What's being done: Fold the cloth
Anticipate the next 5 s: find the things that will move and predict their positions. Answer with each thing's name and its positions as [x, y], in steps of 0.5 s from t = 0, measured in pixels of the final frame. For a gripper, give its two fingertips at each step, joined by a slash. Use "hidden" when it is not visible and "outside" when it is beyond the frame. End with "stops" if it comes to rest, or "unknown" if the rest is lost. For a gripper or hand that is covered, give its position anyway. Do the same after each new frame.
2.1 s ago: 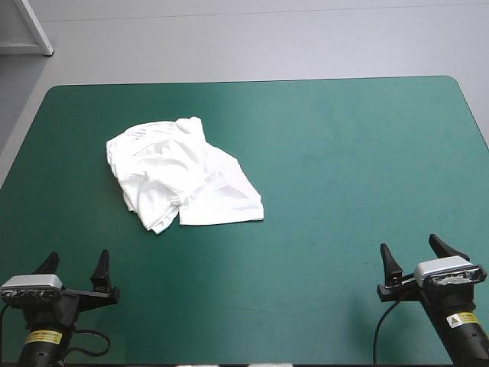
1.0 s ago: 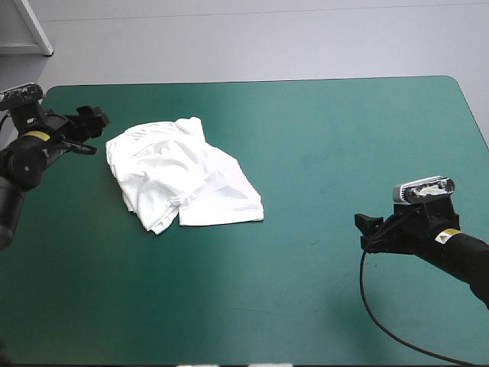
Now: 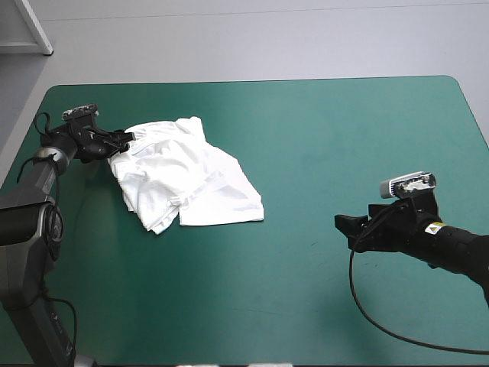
white t-shirt: [180, 176] [180, 176] [180, 176] [180, 176] [178, 173] [169, 128] [168, 102] [170, 108] [167, 133] [169, 145] [170, 150]
left gripper: [122, 144]/[125, 148] [122, 146]/[125, 149] [122, 146]/[125, 149] [122, 146]/[125, 149] [121, 138]/[123, 141] [100, 84]/[102, 87] [69, 49]/[72, 54] [39, 42]/[42, 47] [100, 83]/[103, 87] [120, 99]/[125, 110] [119, 113]/[127, 128]
right gripper: [335, 221]/[352, 218] [279, 209]/[294, 202] [249, 207]/[258, 190] [240, 216]/[243, 202] [239, 204]/[241, 200] [270, 121]/[273, 117] [318, 51]/[322, 47] [366, 12]/[371, 8] [280, 81]/[283, 77] [278, 104]/[290, 99] [289, 124]/[302, 114]

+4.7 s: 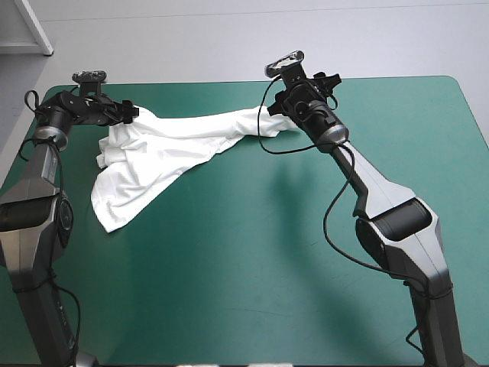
white t-shirt: [170, 150] [170, 150] [170, 150] [170, 150] [170, 150] [170, 150] [170, 150] [171, 151] [171, 151] [181, 142] [203, 115]
left gripper: [128, 105]/[134, 119] [111, 120]/[121, 136] [94, 136]/[107, 152] [94, 156]/[106, 170] [106, 179]/[115, 189] [119, 202]/[123, 208] [123, 216]/[126, 219] [121, 221]/[125, 225] [121, 222]/[125, 226] [116, 193]/[119, 197] [71, 109]/[74, 113]
right gripper: [280, 113]/[296, 107] [297, 134]/[307, 120] [315, 155]/[317, 134] [321, 161]/[320, 136] [320, 156]/[318, 131] [318, 151]/[316, 126] [309, 140]/[308, 118] [296, 128]/[295, 110] [286, 126]/[287, 114] [287, 108]/[288, 104] [293, 85]/[294, 81]

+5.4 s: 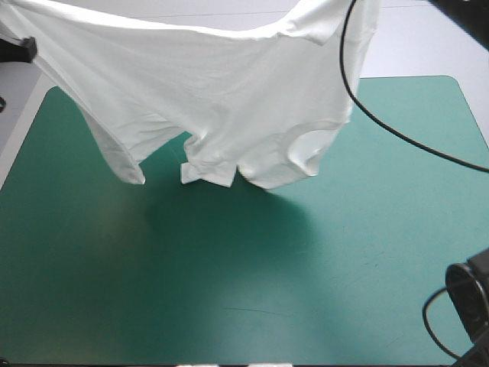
white t-shirt: [218, 89] [219, 116] [228, 163] [214, 180] [221, 183] stops
left gripper: [0, 24]/[4, 30] outside [41, 19]/[44, 24] [81, 45]/[84, 49] [121, 81]/[126, 101] [109, 80]/[117, 99] [96, 78]/[108, 96] [93, 140]/[106, 156] [100, 168]/[108, 185] [93, 161]/[103, 178] [91, 158]/[102, 175]
right gripper: outside outside [322, 2]/[325, 0] [299, 33]/[301, 29] [294, 70]/[297, 54] [310, 86]/[312, 65] [326, 102]/[326, 76] [349, 171]/[346, 143] [331, 204]/[331, 182] [311, 211]/[313, 198] [305, 213]/[308, 207]

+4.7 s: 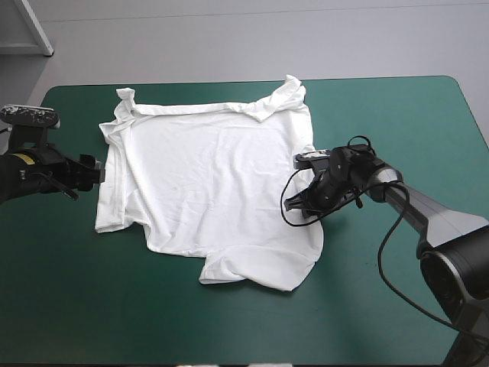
white t-shirt: [219, 183] [221, 185] [254, 190] [318, 185] [330, 174] [333, 172] [335, 170] stops
left gripper: [91, 158]/[102, 175] [92, 158]/[103, 174] [99, 158]/[109, 175] [104, 161]/[115, 177] [108, 163]/[119, 179] [109, 161]/[121, 177] [110, 159]/[123, 174] [117, 153]/[131, 168] [132, 143]/[148, 156] [203, 103]/[213, 117] [218, 120]/[222, 135]
right gripper: [305, 213]/[307, 203] [308, 212]/[310, 208] [357, 206]/[359, 203] [430, 164]/[431, 160] [430, 131]/[431, 127] [418, 131]/[420, 121] [407, 131]/[409, 115] [392, 157]/[392, 135] [370, 224]/[367, 193] [347, 269]/[342, 241] [332, 279]/[327, 251]

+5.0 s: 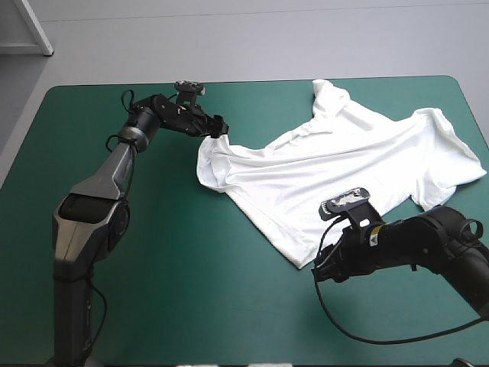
white t-shirt: [336, 169] [335, 169] [335, 169] [335, 166] [332, 150] [328, 133] [284, 92] [234, 128] [201, 176] [215, 70] [235, 87]
left gripper: [219, 120]/[222, 135] [213, 131]/[215, 135] [213, 132]/[214, 136] [212, 126]/[213, 130] [208, 95]/[210, 100] [204, 65]/[206, 70] outside outside [72, 6]/[76, 11] outside outside
right gripper: [332, 279]/[327, 251] [321, 275]/[318, 248] [308, 266]/[308, 252] [299, 249]/[302, 244] [306, 197]/[309, 192] [314, 143]/[318, 139] [396, 4]/[400, 0] outside [287, 4]/[291, 0] outside outside

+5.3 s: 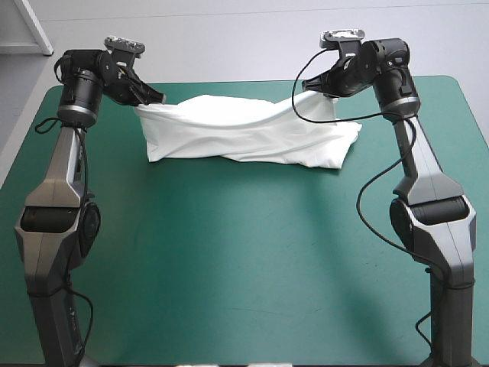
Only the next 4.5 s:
white t-shirt: [246, 131] [248, 145] [256, 197] [260, 211] [261, 220] [260, 223] [258, 226] stops
left gripper: [143, 103]/[146, 106] [138, 156]/[141, 159] [118, 255]/[121, 259] [112, 278]/[115, 282] [111, 273]/[115, 279] [118, 228]/[124, 238] [125, 182]/[134, 197] [136, 159]/[145, 175] [152, 170]/[159, 181] [169, 182]/[173, 187]
right gripper: [322, 92]/[324, 88] [335, 144]/[338, 140] [370, 257]/[371, 252] [371, 298]/[373, 294] [375, 314]/[376, 306] [381, 291]/[379, 275] [387, 269]/[382, 245] [386, 251]/[380, 223] [374, 242]/[370, 215] [362, 232]/[360, 207]

